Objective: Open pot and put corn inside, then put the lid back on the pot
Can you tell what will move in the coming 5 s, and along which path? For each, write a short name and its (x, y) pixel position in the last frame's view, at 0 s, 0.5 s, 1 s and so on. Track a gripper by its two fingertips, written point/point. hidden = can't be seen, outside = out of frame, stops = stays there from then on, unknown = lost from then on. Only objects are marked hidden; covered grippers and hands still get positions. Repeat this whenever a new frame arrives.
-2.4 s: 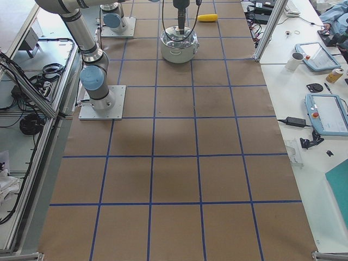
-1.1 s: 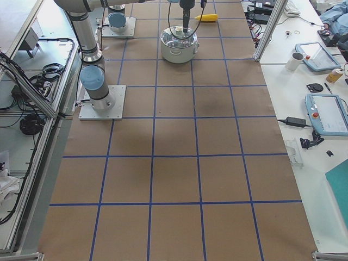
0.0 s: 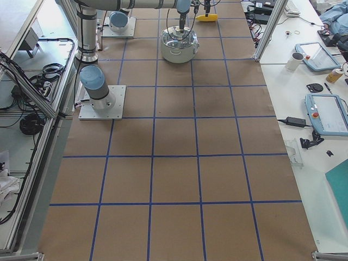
glass pot lid: (179, 36) (179, 36) (179, 36) (180, 33) (181, 28) (182, 32) (182, 37) stops
yellow corn cob: (207, 18) (207, 18) (207, 17) (207, 13) (207, 6) (206, 5) (203, 6) (192, 19) (180, 32) (180, 37) (180, 41)
robot's left gripper: (204, 12)/(206, 18) (204, 15)/(206, 20) (204, 16)/(207, 21) (205, 17)/(206, 19) (204, 8)/(206, 11) (206, 5)/(207, 7) (199, 8)/(201, 10) (186, 25)/(187, 27) (178, 33)/(179, 36) (178, 36)/(179, 39) (178, 31)/(181, 39)

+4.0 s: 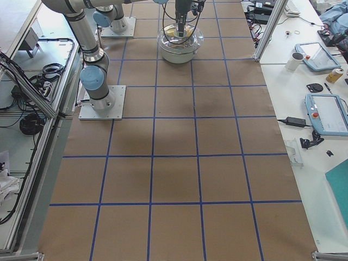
yellow corn cob: (180, 33) (180, 37) (180, 41) stops
robot's left gripper: (178, 33)/(179, 36) (178, 36)/(179, 39) (178, 30)/(181, 38) (189, 13)/(190, 21) outside outside stops

